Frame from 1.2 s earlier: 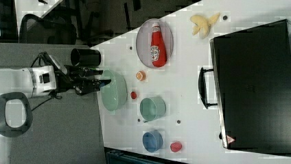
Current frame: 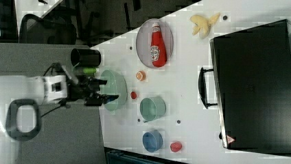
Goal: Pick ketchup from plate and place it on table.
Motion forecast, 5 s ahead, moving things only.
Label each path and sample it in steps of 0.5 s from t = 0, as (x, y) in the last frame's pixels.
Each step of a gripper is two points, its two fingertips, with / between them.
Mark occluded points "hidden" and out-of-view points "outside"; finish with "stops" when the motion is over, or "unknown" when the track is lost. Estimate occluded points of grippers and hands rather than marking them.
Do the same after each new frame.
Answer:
red ketchup bottle: (158, 47) (158, 47) (158, 47) (158, 47) (158, 47) (157, 47) (155, 48) (154, 49) (141, 57) (125, 67) (149, 81)
black robot gripper: (107, 82)/(119, 96) (119, 74)/(130, 85) (131, 66)/(141, 73) (143, 58)/(153, 61) (151, 51)/(162, 53) (153, 49)/(164, 51) (153, 49)/(163, 50) (153, 49)/(161, 50) (140, 58)/(149, 59) (125, 69)/(135, 70) (149, 82)/(158, 83)

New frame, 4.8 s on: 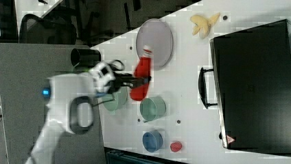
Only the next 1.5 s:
red ketchup bottle: (141, 76) (160, 87) (174, 95) (174, 91)
black robot gripper: (142, 78)/(151, 78) (160, 89)/(169, 90) (167, 92)/(177, 95) (141, 75)/(156, 79)

